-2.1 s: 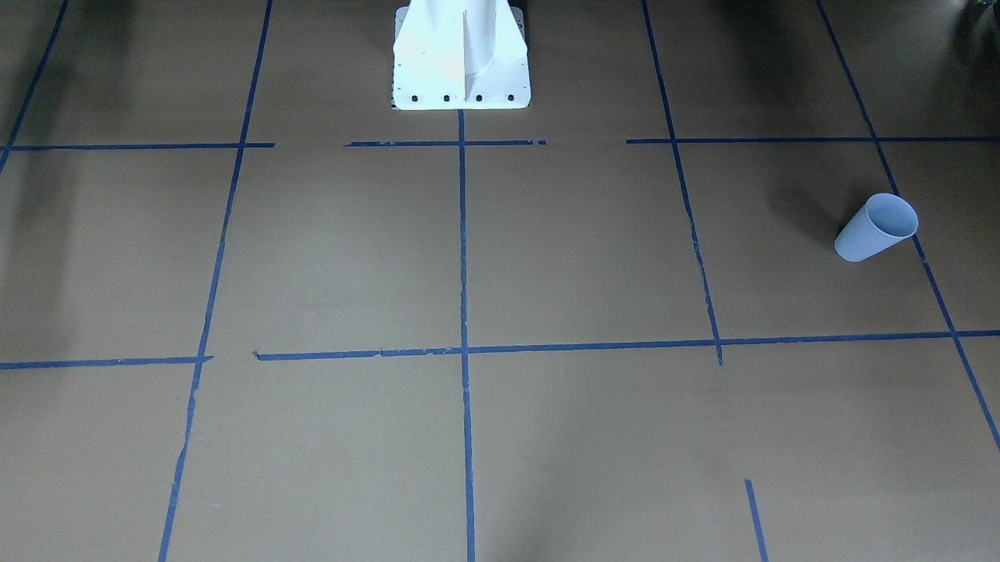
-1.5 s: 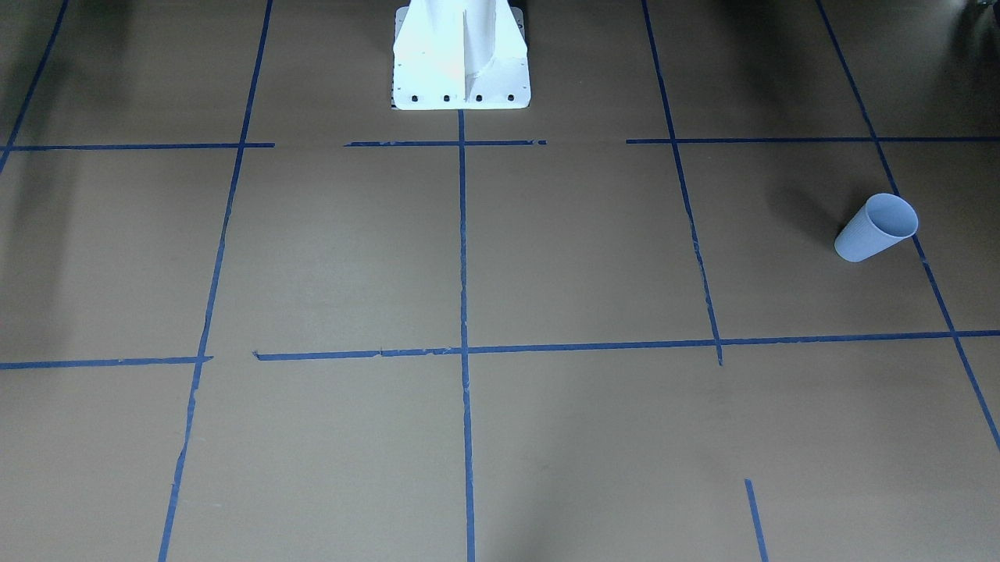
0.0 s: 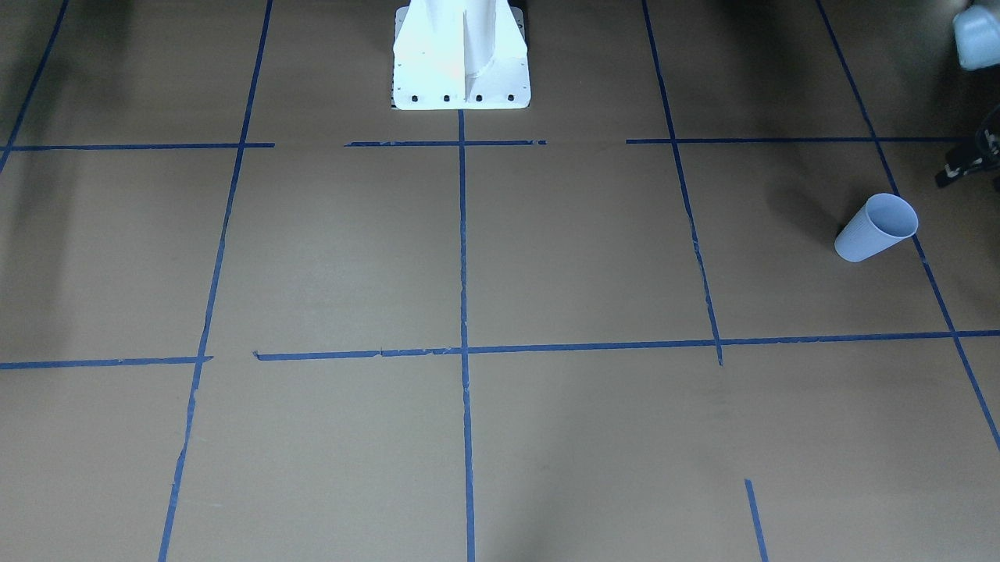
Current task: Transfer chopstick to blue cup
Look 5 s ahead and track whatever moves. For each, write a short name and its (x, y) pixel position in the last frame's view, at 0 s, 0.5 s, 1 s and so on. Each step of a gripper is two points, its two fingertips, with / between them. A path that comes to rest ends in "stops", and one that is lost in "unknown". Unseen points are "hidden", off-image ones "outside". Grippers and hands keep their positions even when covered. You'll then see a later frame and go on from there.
blue cup: (875, 228) (875, 228) (875, 228) (844, 230) (780, 235) (659, 234) (491, 227) (466, 227) stops
robot's left gripper: (994, 188)/(940, 183) (965, 227)/(914, 224) (934, 233)/(885, 228) (896, 238)/(887, 238) (798, 242)/(795, 242) (575, 217)/(572, 217) (494, 223)/(491, 223) (487, 225)/(484, 225) (492, 225)/(477, 224) (510, 209)/(457, 204) (568, 179)/(508, 175)

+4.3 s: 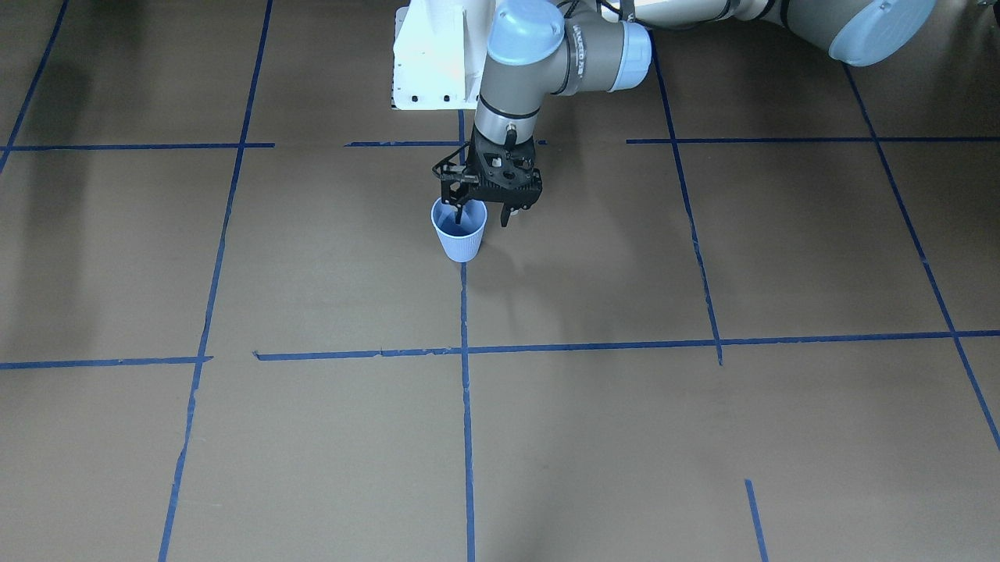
robot's left gripper: (501, 219)/(460, 216) (544, 187)/(484, 182) (584, 177)/(524, 174) (586, 177)/(526, 174) (587, 177)/(526, 175) (587, 176)/(526, 173) (590, 177)/(530, 175) stops

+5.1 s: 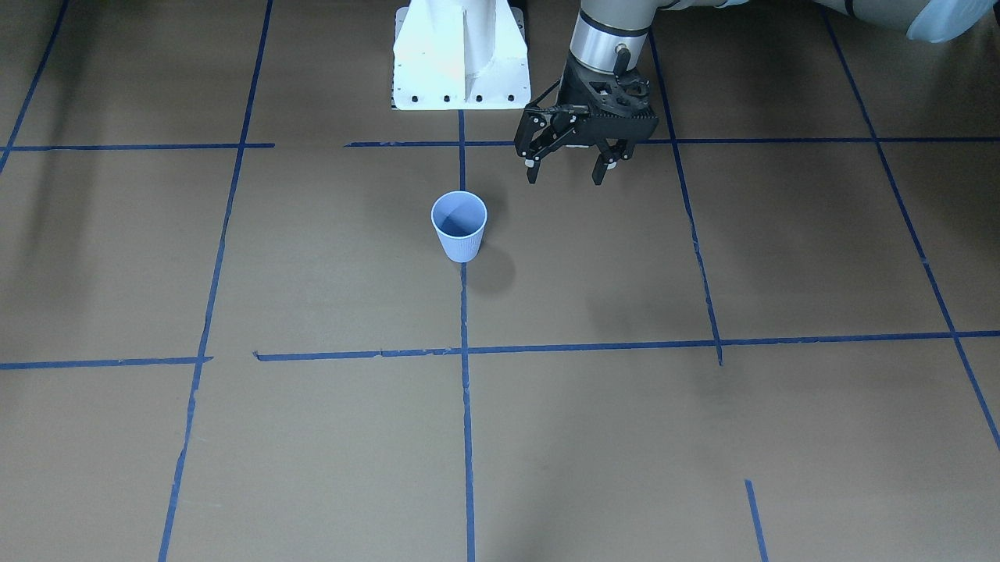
pink chopstick: hidden hidden (212, 155) (317, 128) (387, 142) (423, 178) (428, 208) stops
robot's left gripper: (591, 181)/(532, 179) (592, 181)/(533, 180) (592, 183)/(533, 182) (592, 185)/(534, 184) (592, 187)/(533, 186) (592, 188)/(534, 187) (600, 189)/(542, 188) (666, 192)/(607, 190) (795, 202)/(732, 196) (955, 210)/(888, 198) outside
robot's right gripper: outside outside (199, 97)/(197, 97) (343, 72)/(340, 72) (411, 102)/(408, 102) (440, 144)/(436, 143) (433, 155)/(397, 148) (249, 182)/(201, 175) (62, 244)/(0, 246) outside outside

